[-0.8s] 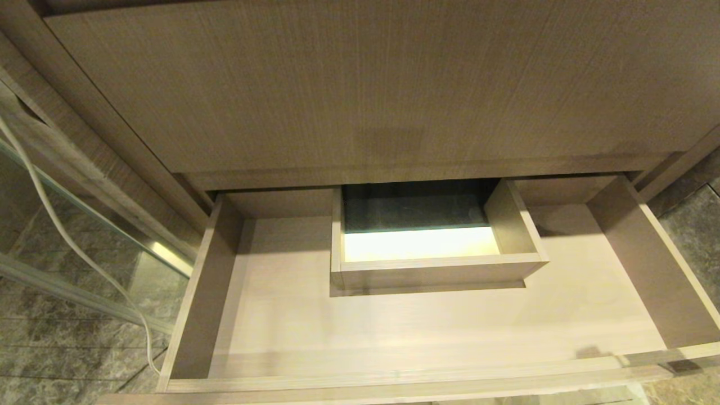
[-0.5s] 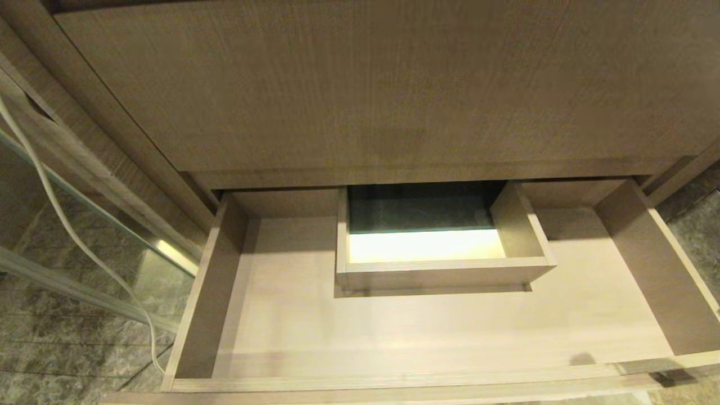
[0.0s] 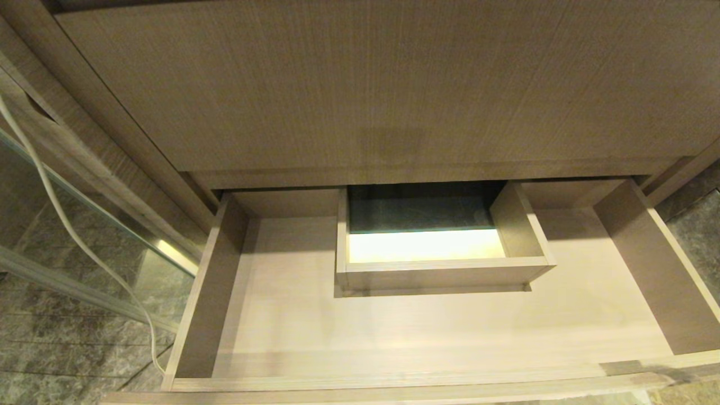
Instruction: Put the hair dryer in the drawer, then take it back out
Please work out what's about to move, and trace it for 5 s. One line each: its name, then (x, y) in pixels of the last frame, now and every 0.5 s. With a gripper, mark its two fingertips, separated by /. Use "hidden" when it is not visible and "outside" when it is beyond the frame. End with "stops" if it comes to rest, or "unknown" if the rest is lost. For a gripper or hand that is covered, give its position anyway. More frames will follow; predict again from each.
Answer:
light wooden drawer: (434, 296) (434, 296) (434, 296) (434, 294) (432, 272) (429, 234) (430, 206) stops
robot's right gripper: outside outside outside (709, 393)/(710, 392) (686, 344)/(687, 343) (630, 221)/(632, 221) (648, 217)/(650, 216) (698, 295)/(700, 295) outside outside outside

